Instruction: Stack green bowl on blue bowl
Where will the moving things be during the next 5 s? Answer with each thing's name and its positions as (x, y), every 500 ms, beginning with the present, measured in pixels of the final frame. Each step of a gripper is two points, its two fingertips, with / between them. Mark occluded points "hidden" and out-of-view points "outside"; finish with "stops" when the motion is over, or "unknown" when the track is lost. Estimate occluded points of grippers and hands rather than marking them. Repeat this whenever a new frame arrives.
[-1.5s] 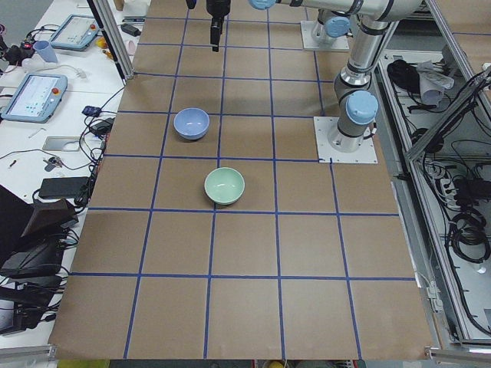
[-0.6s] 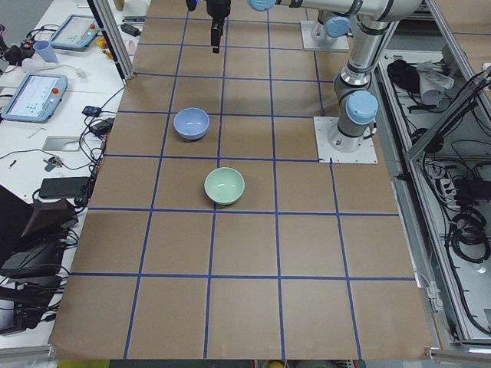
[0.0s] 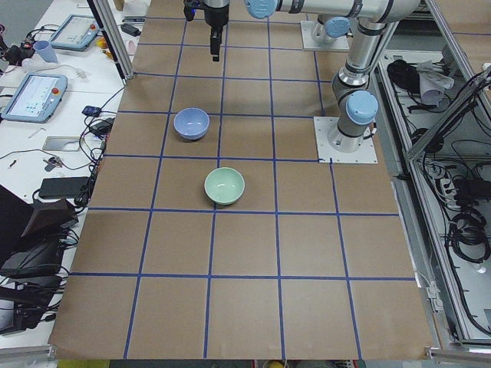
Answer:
black gripper: (216, 61)/(216, 56) (216, 91)/(215, 85) (216, 121)/(215, 115) (218, 162)/(215, 155) (214, 186)/(214, 178) (211, 208)/(213, 200) (213, 217)/(216, 207) (216, 219)/(219, 208) (219, 217)/(222, 206) stops

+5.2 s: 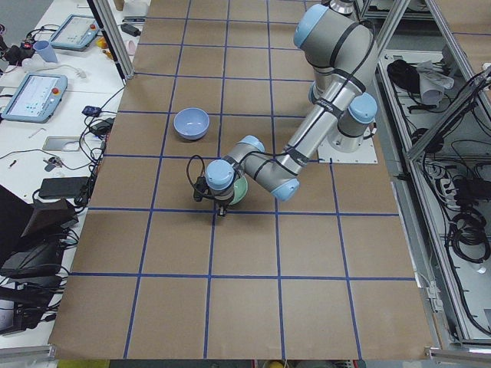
green bowl: (228, 186) (229, 185) (223, 170) (213, 148) (203, 127) (193, 108) (190, 114) (189, 118) stops
black gripper: (221, 215)/(222, 209) (224, 213)/(225, 208) (219, 198)/(220, 193) (211, 174)/(211, 169) (202, 151)/(202, 147) (194, 132)/(194, 128) (191, 136)/(191, 133) (189, 137)/(189, 132) (189, 136)/(189, 130) (189, 134)/(189, 127) (196, 105)/(194, 98)

